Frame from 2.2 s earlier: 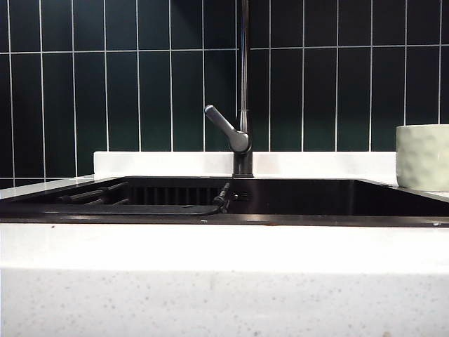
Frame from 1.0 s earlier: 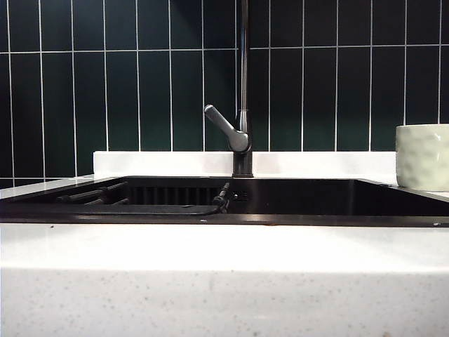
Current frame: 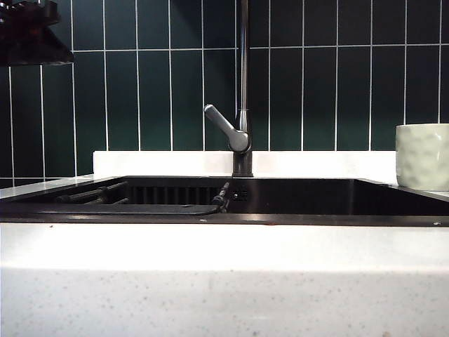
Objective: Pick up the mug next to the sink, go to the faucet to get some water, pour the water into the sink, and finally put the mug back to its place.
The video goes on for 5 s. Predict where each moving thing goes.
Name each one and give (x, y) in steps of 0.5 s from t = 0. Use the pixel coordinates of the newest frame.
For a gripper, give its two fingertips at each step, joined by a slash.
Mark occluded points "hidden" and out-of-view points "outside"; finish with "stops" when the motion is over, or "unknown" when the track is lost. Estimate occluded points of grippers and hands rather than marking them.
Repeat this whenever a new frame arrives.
pale green dimpled mug: (429, 157) (429, 157) (429, 157) (429, 157) (429, 157) (429, 157) (428, 142) (395, 99) (323, 51) (266, 39) (259, 39)
robot's left gripper: (60, 54)/(71, 52) (65, 73)/(78, 70) (67, 82)/(80, 79) (67, 82)/(80, 79) (72, 84)/(84, 81) (72, 85)/(84, 82) (79, 80)/(90, 76) (111, 65)/(120, 61) (149, 97)/(155, 91) (190, 114)/(198, 108) (213, 107)/(220, 101)
robot's right gripper: outside outside outside outside outside outside outside outside (344, 39)/(346, 40) (294, 44)/(296, 45) (289, 45)/(290, 46)

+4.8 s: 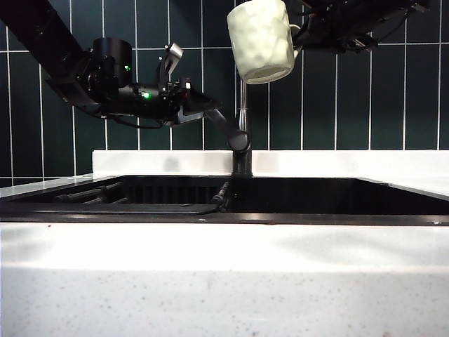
pale green dimpled mug: (262, 41) (251, 35) (250, 35) (251, 40) (251, 42) (254, 45) (299, 43) (321, 74) (331, 101) (338, 112) (336, 92)
robot's left gripper: (210, 109)/(219, 103) (218, 107)/(223, 99) (222, 105)/(226, 97) (218, 120)/(224, 114) (215, 122)/(223, 117) (214, 112)/(214, 112) (195, 41)/(195, 41) (146, 33)/(147, 32) (56, 16)/(57, 14) (15, 27)/(16, 25) (9, 29)/(10, 27)
robot's right gripper: (293, 44)/(294, 45) (282, 37)/(283, 38) (282, 35)/(283, 36) (282, 41)/(283, 42) (282, 41)/(283, 42) (285, 43)/(287, 44) (330, 38)/(331, 38) (338, 54)/(339, 54) (327, 66)/(328, 65) (306, 77)/(306, 75) (302, 56)/(301, 54)

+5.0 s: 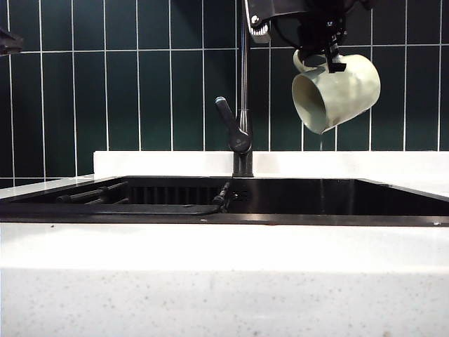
pale green dimpled mug: (336, 92) (336, 91) (365, 69) (400, 79) (417, 107) (429, 148) (433, 154) (441, 157) stops
robot's left gripper: (10, 28)/(11, 26) (5, 32)/(6, 30) outside outside outside outside outside outside outside outside outside
robot's right gripper: (302, 56)/(302, 54) (304, 56)/(304, 54) (359, 30)/(361, 29) (433, 47)/(436, 46) outside outside outside outside outside outside outside

